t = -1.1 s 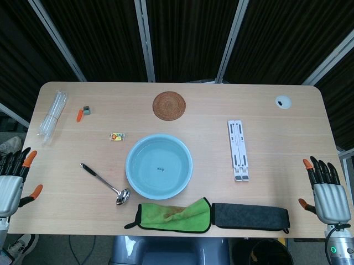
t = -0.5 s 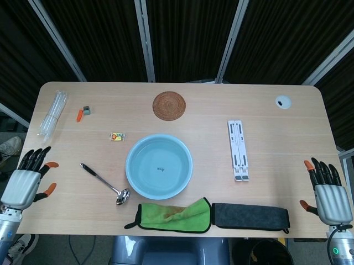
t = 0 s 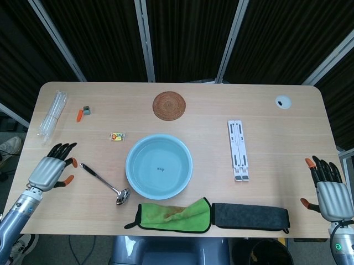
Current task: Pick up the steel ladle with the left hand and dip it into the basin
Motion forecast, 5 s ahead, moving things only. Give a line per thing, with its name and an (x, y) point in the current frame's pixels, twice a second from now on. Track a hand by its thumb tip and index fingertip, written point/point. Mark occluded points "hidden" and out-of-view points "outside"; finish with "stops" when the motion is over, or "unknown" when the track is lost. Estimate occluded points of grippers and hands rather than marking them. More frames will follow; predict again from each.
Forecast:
steel ladle with black handle: (107, 184) (107, 184) (107, 184) (107, 184) (107, 184) (106, 184) (105, 185) (102, 186) (98, 188) (96, 190) (102, 192)
left hand: (73, 176)/(76, 166) (84, 176)/(86, 168) (98, 181)/(102, 172) (103, 184)/(107, 176) (102, 186)/(105, 179) (98, 185)/(102, 178) (99, 183)/(101, 181) (97, 185)/(98, 182) (92, 187)/(93, 184) (90, 190)/(91, 187) (97, 191)/(98, 188)
right hand: (301, 199)/(306, 158) (302, 197)/(308, 156) (303, 197)/(308, 156) (305, 196)/(313, 155) (306, 196)/(314, 155) (305, 195)/(312, 155) stops

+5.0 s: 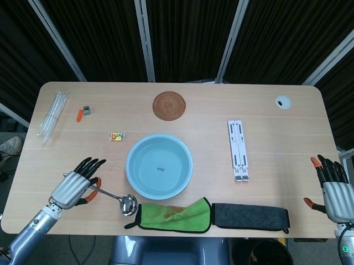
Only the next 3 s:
steel ladle with black handle: (102, 192) (103, 176) (113, 159) (127, 152) (143, 151) (152, 155) (154, 159)
left hand: (97, 191)/(98, 188) (98, 176)/(99, 172) (107, 159)/(108, 155) (121, 152)/(122, 148) (137, 149)/(138, 146) (146, 153)/(147, 149) (148, 157)/(149, 154)
right hand: (304, 198)/(311, 157) (306, 198)/(314, 157) (307, 197)/(315, 156) (313, 197)/(323, 155) (314, 196)/(326, 154) (317, 196)/(330, 154) (318, 197)/(330, 155)

